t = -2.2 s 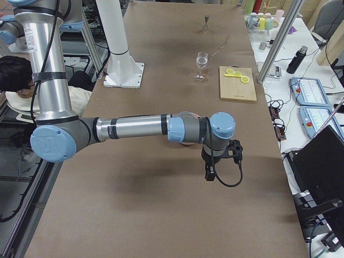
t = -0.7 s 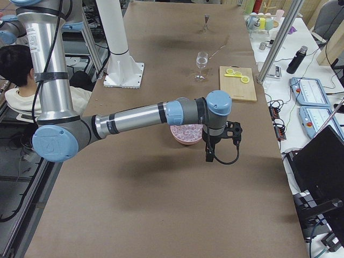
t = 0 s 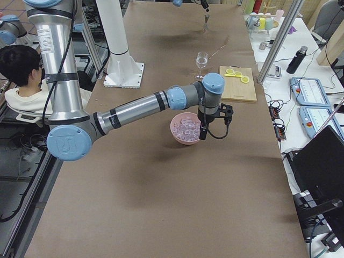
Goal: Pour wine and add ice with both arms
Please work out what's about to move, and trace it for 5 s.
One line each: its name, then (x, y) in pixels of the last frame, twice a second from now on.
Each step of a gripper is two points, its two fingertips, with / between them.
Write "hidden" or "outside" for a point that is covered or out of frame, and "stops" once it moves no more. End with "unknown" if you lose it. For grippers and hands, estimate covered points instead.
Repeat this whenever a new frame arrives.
steel jigger: (206, 23) (206, 23) (206, 23) (206, 23) (206, 23) (206, 23) (206, 22) (206, 22) (206, 21) (209, 19) (215, 13)
robot's left gripper: (205, 8)/(205, 12) (204, 13)/(204, 18) (203, 16)/(203, 21) (202, 18)/(202, 23) (203, 19)/(203, 24) (204, 20)/(204, 25) (204, 22)/(204, 24) (204, 22)/(204, 24) (205, 22)/(205, 24) (208, 21)/(207, 22) (215, 18)/(215, 19)
robot's right gripper: (204, 124)/(202, 139) (201, 120)/(198, 134) (200, 117)/(198, 130) (203, 118)/(201, 130) (196, 118)/(194, 130) (193, 118)/(191, 130) (195, 121)/(193, 133) (196, 121)/(194, 132) (195, 122)/(194, 131) (195, 125)/(195, 127) (195, 125)/(194, 126)

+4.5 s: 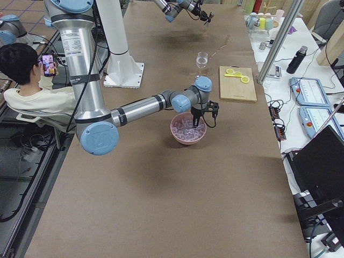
steel jigger: (209, 19) (215, 14) (217, 11) (215, 13) (209, 23) (205, 31) (204, 32) (203, 34) (202, 36) (202, 39) (202, 41)
robot's left gripper: (207, 21)/(207, 22) (215, 18)/(214, 19) (218, 8)/(218, 10) (215, 13)/(214, 15) (209, 27)/(209, 29) (204, 31)/(204, 34) (203, 32)/(203, 35) (204, 33)/(203, 37) (204, 38)/(204, 41) stops
robot's right gripper: (195, 125)/(195, 127) (195, 125)/(194, 126) (195, 122)/(194, 127) (194, 121)/(193, 129) (193, 120)/(191, 127) (192, 121)/(191, 127) (192, 122)/(191, 125) (192, 123)/(192, 123) (191, 122)/(191, 124) (191, 119)/(189, 130) (190, 120)/(189, 131)

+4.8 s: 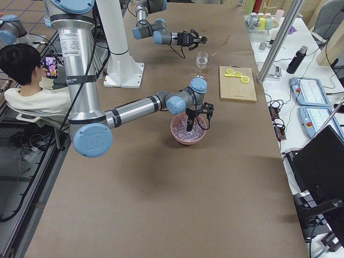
steel jigger: (202, 40) (202, 41) (202, 42) (203, 43) (203, 43) (204, 38) (208, 30) (215, 22) (217, 16) (220, 10) (218, 7)
robot's left gripper: (202, 40)/(202, 43) (202, 39)/(202, 42) (202, 39)/(202, 42) (203, 40)/(202, 43) (203, 41)/(203, 44) (204, 39)/(204, 42) (206, 29)/(206, 32) (213, 23)/(212, 25) (217, 8)/(217, 10) (218, 10)/(219, 12) (219, 7)/(219, 9)
robot's right gripper: (190, 119)/(189, 131) (190, 121)/(189, 131) (189, 123)/(189, 129) (189, 122)/(189, 128) (191, 122)/(191, 123) (191, 123)/(191, 125) (191, 121)/(190, 130) (191, 121)/(190, 131) (191, 123)/(190, 132) (191, 124)/(190, 131) (190, 126)/(190, 129)

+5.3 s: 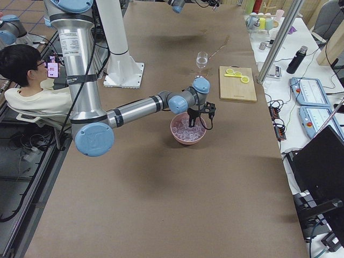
steel jigger: (216, 4) (212, 13) (209, 21) (206, 26) (205, 26) (204, 27) (204, 27) (204, 27) hidden hidden hidden
clear ice cube: (191, 130) (191, 130) (191, 130) (191, 130) (191, 129) (191, 128) (192, 118) (194, 108) (197, 91) (200, 75) (207, 65)
robot's left gripper: (216, 5)/(216, 7) (211, 16)/(211, 17) (207, 24)/(207, 25) (205, 27)/(205, 28) (205, 27)/(205, 29) (203, 27)/(203, 31) (201, 24)/(200, 30) (197, 18)/(196, 24) (189, 11)/(187, 16) (191, 3)/(190, 7) outside
robot's right gripper: (191, 125)/(190, 127) (191, 124)/(191, 126) (191, 124)/(190, 130) (191, 124)/(190, 132) (190, 125)/(190, 131) (190, 126)/(190, 129) (192, 122)/(191, 125) (194, 106)/(194, 109) (197, 86)/(196, 88) (201, 74)/(200, 76) (209, 63)/(208, 65)

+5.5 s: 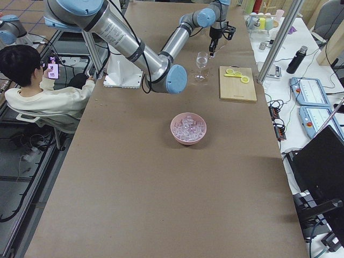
clear ice cube: (211, 55) (209, 52) (206, 51) (203, 51) (202, 53) (202, 58) (202, 63) stops
robot's right gripper: (212, 54)/(211, 56) (211, 51)/(210, 53) (208, 49)/(207, 51) (204, 50)/(203, 52) (203, 53)/(202, 55) (203, 51)/(201, 55) (210, 45)/(206, 53) (224, 55)/(223, 64) (235, 80)/(237, 92) (235, 110)/(238, 125) (222, 138)/(225, 154)

